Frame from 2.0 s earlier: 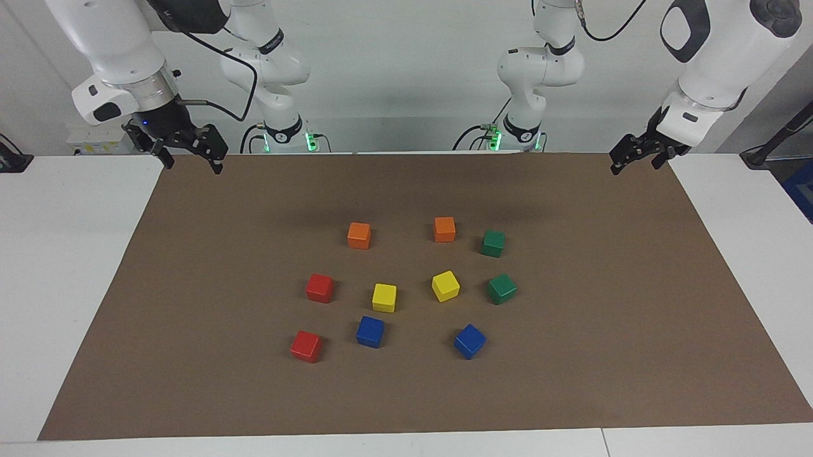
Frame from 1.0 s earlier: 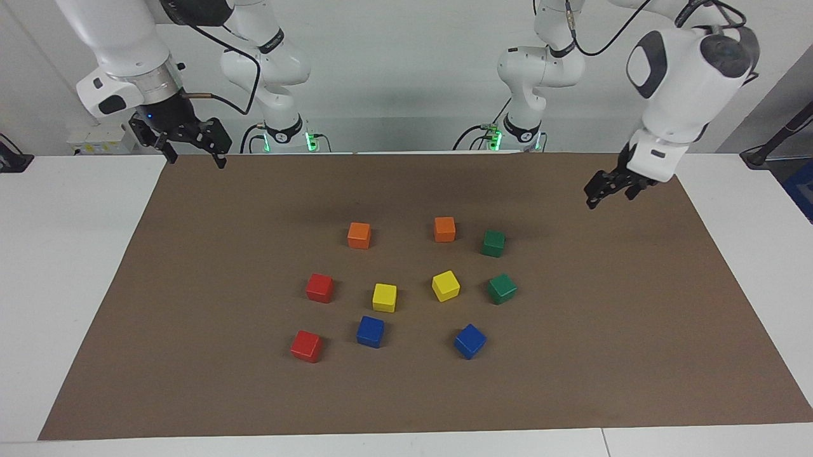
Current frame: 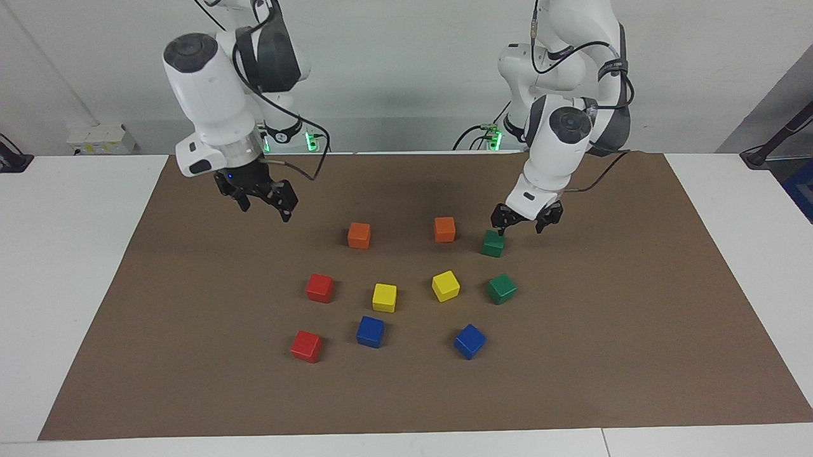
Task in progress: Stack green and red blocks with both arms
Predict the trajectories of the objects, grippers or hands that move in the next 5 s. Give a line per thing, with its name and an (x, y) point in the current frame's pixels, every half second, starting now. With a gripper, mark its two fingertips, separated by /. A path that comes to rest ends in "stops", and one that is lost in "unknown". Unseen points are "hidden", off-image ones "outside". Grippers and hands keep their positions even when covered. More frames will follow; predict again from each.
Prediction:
red block: (320, 288) (320, 288) (319, 289) (318, 290) (319, 291) (308, 290) (251, 285) (206, 286) (211, 288) stops
green block: (493, 242) (493, 242) (493, 243) (495, 244) (510, 245) (607, 248) (608, 267) stops
robot's left gripper: (495, 237)/(529, 236) (487, 242)/(520, 242) (475, 242)/(507, 243) (475, 243)/(507, 244) (494, 243)/(513, 241) (601, 246)/(619, 242) (595, 267)/(612, 262) (592, 271)/(612, 265) (560, 286)/(591, 273) (504, 306)/(531, 289) (495, 306)/(521, 290)
robot's right gripper: (263, 240)/(298, 250) (285, 269)/(318, 281) (294, 285)/(328, 295) (297, 287)/(330, 296) (301, 284)/(335, 292) (309, 289)/(328, 294) (238, 281)/(259, 284) (199, 287)/(220, 289) (202, 288)/(225, 290) (195, 283)/(233, 286) (255, 290)/(291, 302)

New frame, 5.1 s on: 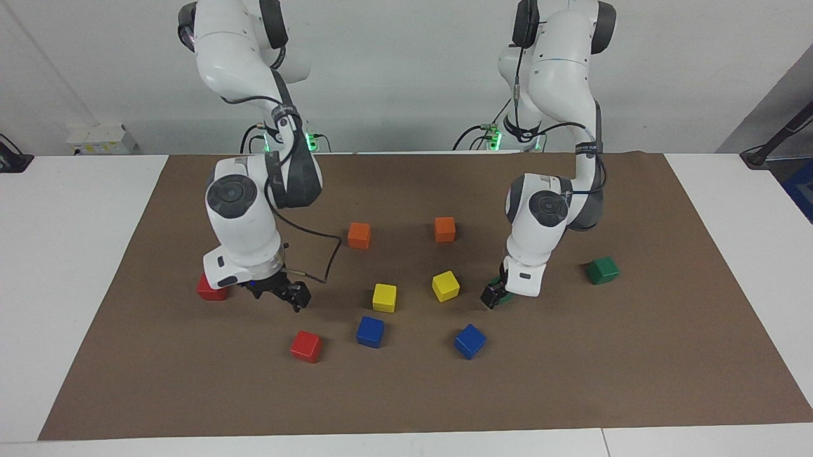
red block: (306, 345) (306, 346) (305, 348) (304, 349) (294, 342) (248, 313) (200, 280) (203, 277) stops
green block: (502, 289) (514, 287) (626, 262) (619, 264) stops
robot's left gripper: (493, 305)/(518, 289) (528, 286)/(545, 278) (615, 268)/(634, 265) (607, 269)/(626, 267) (605, 271)/(624, 269) (601, 259)/(634, 256) (631, 202)/(670, 200) (633, 186)/(672, 184) (636, 180)/(675, 178) (620, 179)/(660, 178) (623, 184)/(663, 182)
robot's right gripper: (261, 298)/(297, 311) (278, 324)/(313, 337) (281, 339)/(316, 352) (283, 345)/(318, 357) (293, 349)/(312, 356) (233, 314)/(256, 318) (194, 282)/(216, 283) (194, 283)/(216, 283) (193, 282)/(215, 283) (186, 280)/(223, 281) (180, 255)/(222, 254)

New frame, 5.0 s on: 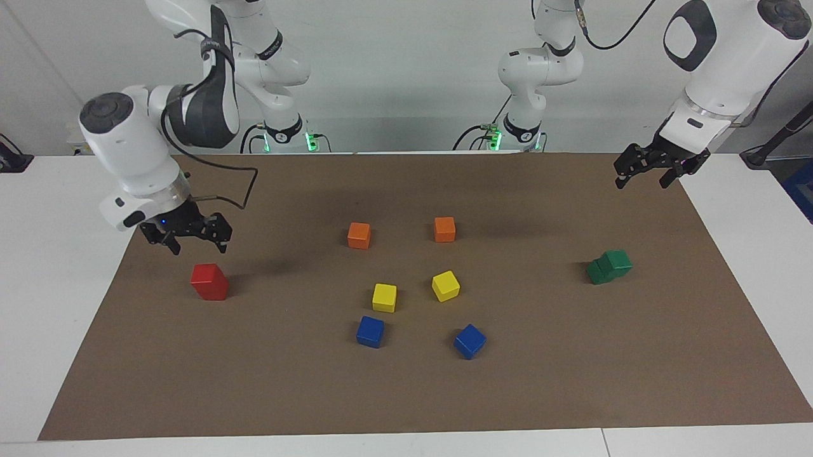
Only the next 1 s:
robot's right gripper: (179, 251)/(221, 249) (178, 180)/(223, 178) (183, 169)/(228, 168)

